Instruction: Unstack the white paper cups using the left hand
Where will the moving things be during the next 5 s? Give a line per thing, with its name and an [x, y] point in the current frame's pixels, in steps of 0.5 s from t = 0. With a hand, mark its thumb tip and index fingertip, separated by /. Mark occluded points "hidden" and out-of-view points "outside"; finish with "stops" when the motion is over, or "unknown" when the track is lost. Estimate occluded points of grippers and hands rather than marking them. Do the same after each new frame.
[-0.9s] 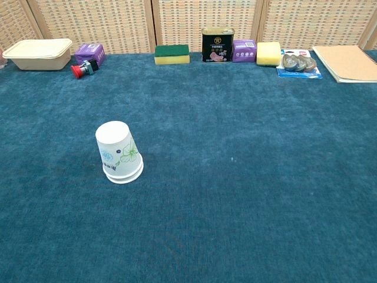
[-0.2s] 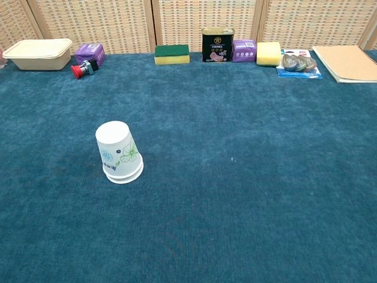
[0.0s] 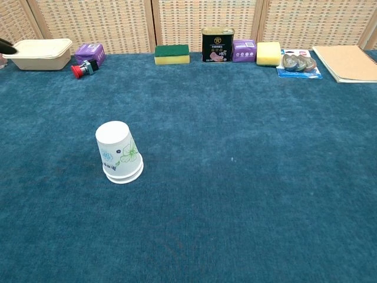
white paper cup with floral print: [118, 150] [118, 150] [118, 150] [118, 150] [119, 150] [118, 147] [104, 123] [75, 98] [65, 124] [75, 144] [81, 149]
left robot hand: [0, 121]/[16, 51] [48, 154]/[97, 84] [100, 153]/[140, 96] [103, 153]/[134, 112] [106, 151]/[129, 123] [105, 145]/[125, 121] [88, 119]/[109, 93] [55, 93]/[77, 66] [46, 120]/[67, 95] [59, 140]/[78, 117] [65, 143]/[90, 104]

